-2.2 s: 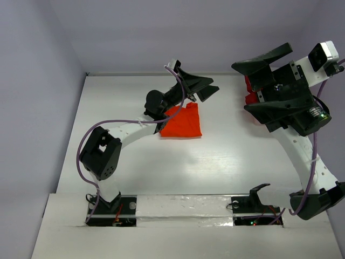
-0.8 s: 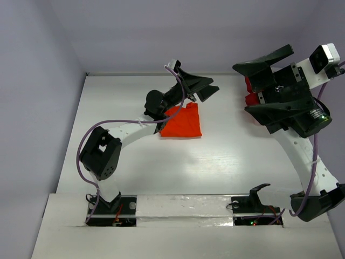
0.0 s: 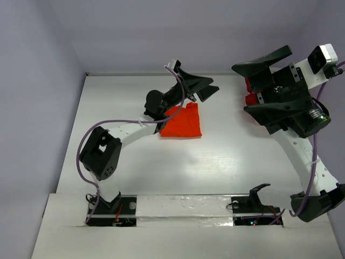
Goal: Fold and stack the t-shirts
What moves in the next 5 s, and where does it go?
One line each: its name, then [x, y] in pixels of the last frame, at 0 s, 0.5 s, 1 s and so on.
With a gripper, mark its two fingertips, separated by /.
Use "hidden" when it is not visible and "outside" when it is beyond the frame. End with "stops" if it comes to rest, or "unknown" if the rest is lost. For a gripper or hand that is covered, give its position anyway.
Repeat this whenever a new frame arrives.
left gripper: [213, 80]/[219, 89] [213, 80]/[219, 89] [213, 80]/[219, 89] [213, 80]/[219, 89] [213, 80]/[219, 89] [213, 80]/[219, 89] [213, 80]/[219, 88] [214, 80]/[220, 90] [221, 84]/[227, 99] [227, 88]/[232, 104] [214, 81]/[216, 92]
right gripper: [231, 68]/[243, 108] [231, 68]/[243, 108] [231, 68]/[243, 108] [231, 68]/[243, 108] [231, 68]/[243, 108] [231, 68]/[243, 108] [231, 68]/[243, 108] [229, 65]/[241, 102] [230, 59]/[239, 90] [230, 55]/[234, 79] [245, 53]/[241, 72]

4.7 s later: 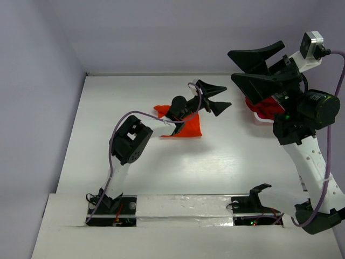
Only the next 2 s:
left gripper: [227, 89]/[232, 104] [205, 77]/[206, 84] [194, 72]/[193, 75] [187, 72]/[185, 73] [181, 72]/[178, 73]
right gripper: [227, 53]/[231, 77] [256, 52]/[247, 69] [250, 64]/[241, 71] [231, 80]/[228, 80] [229, 84]/[226, 84]

